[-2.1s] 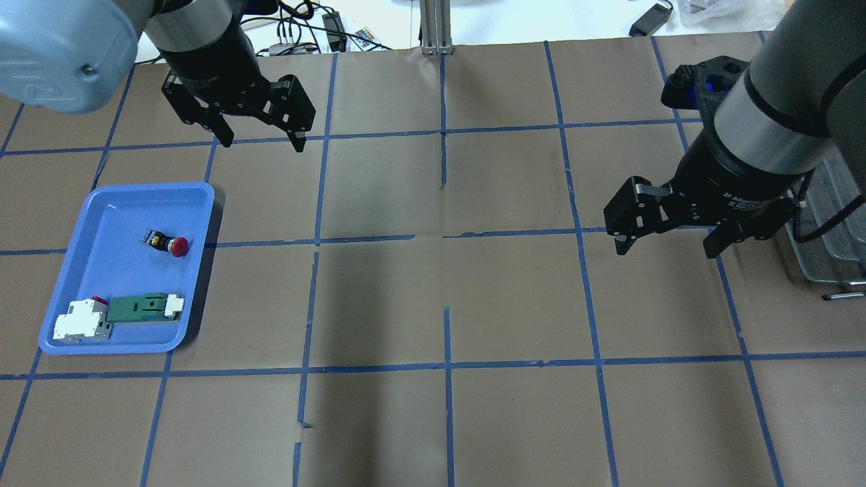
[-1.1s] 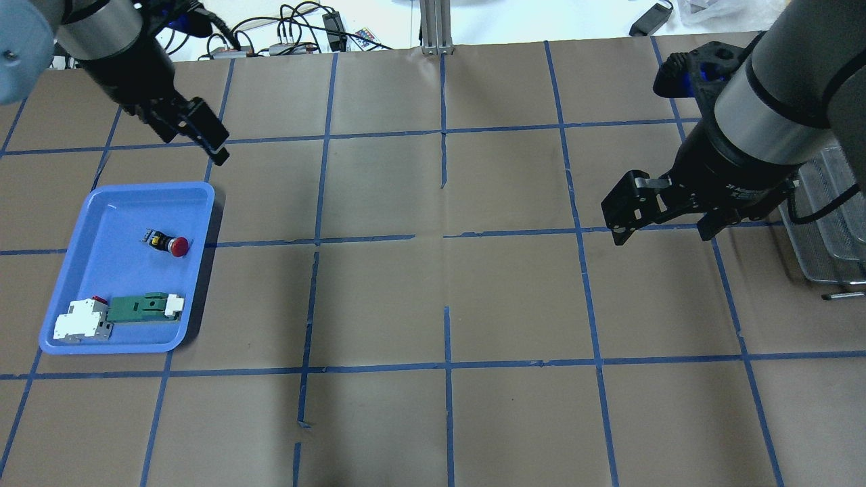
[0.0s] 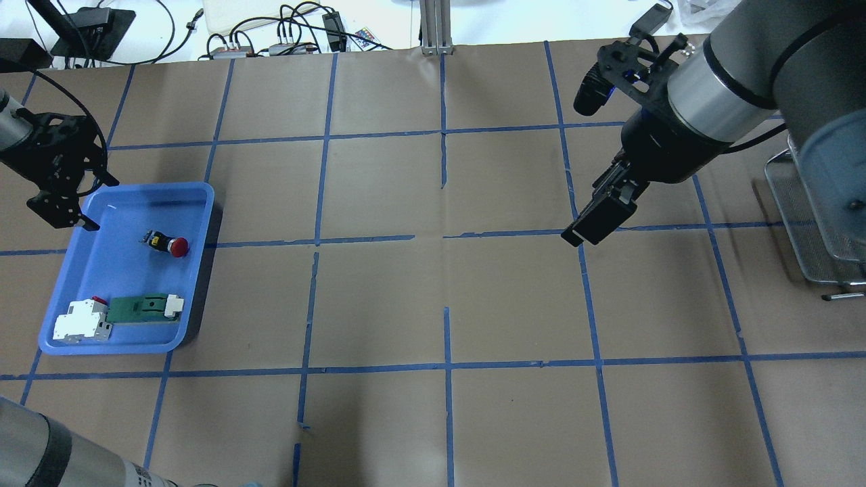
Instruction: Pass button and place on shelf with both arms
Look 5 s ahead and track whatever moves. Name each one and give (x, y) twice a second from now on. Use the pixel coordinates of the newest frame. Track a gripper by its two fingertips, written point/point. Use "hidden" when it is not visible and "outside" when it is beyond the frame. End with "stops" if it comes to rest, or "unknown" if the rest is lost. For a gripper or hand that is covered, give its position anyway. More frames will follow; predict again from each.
red push button: (166, 243) (166, 243) (167, 242) (180, 225) (204, 195) (295, 147) (371, 138) (438, 140) (506, 143) (508, 141) (514, 143)
robot's left gripper: (111, 184)/(94, 225) (157, 203)/(137, 242) (164, 215)/(145, 249) (158, 222)/(150, 236) (180, 190)/(173, 204) (273, 138)/(270, 155) (373, 131)/(376, 148) (442, 141)/(448, 159) (471, 150)/(478, 168) stops
robot's right gripper: (570, 239)/(600, 194) (591, 244)/(614, 199) (594, 245)/(617, 200) (595, 244)/(618, 199) (599, 240)/(623, 195) (617, 228)/(638, 181) (639, 213)/(655, 164) (650, 201)/(662, 150) (627, 206)/(638, 156) (610, 190)/(620, 137) (599, 190)/(602, 132)

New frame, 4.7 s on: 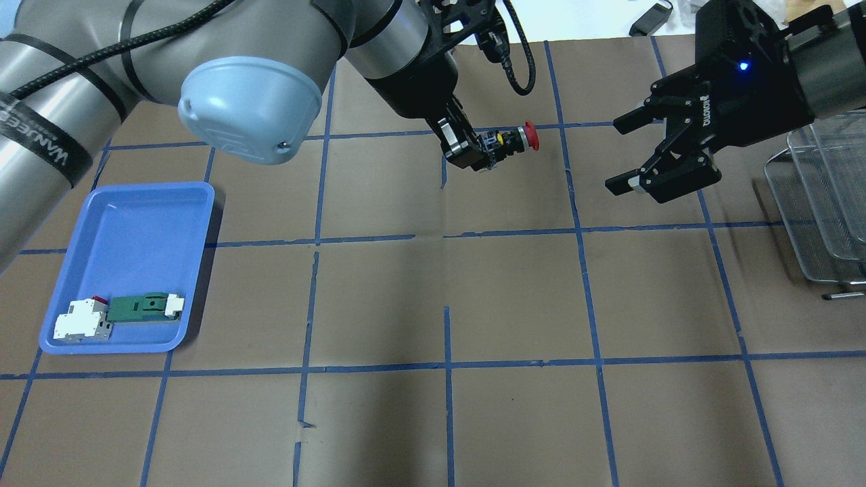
red push button: (509, 141) (517, 145) (524, 150) (532, 153) (532, 152) (532, 152) (532, 152) (532, 152) (532, 152) (538, 152) (578, 154)
robot's left gripper: (473, 148)/(481, 166) (474, 148)/(481, 166) (481, 150)/(489, 169) (495, 158)/(502, 178) (496, 157)/(503, 177) (495, 157)/(503, 176) (495, 156)/(503, 176) (495, 156)/(503, 176) (494, 156)/(502, 175) (477, 134)/(496, 177) (381, 125)/(408, 171)
robot's right gripper: (608, 188)/(615, 133) (589, 187)/(591, 130) (563, 180)/(564, 120) (555, 168)/(557, 108) (546, 173)/(548, 113) (538, 180)/(539, 121) (536, 185)/(538, 128) (533, 180)/(534, 139) (531, 173)/(532, 148) (533, 172)/(534, 150) (580, 172)/(581, 150)

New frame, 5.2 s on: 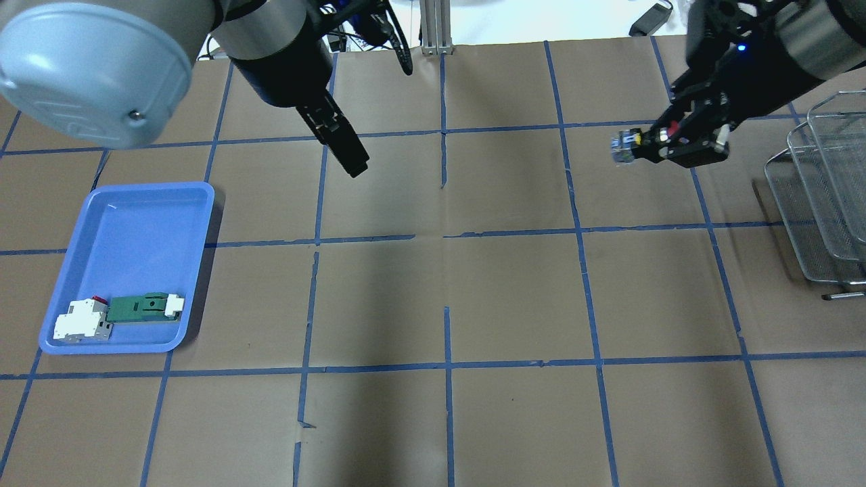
red push button: (644, 141) (786, 129) (858, 126) hidden hidden hidden hidden hidden hidden hidden hidden
robot's left gripper: (324, 126)/(358, 171) (229, 132)/(272, 177) (160, 143)/(211, 183) (150, 154)/(220, 164) (159, 147)/(231, 147) (158, 137)/(230, 137) stops
robot's right gripper: (646, 160)/(648, 139) (800, 143)/(808, 123) outside outside outside outside outside (786, 169)/(851, 167) (638, 211)/(712, 220) (614, 235)/(695, 243) (622, 240)/(705, 247)

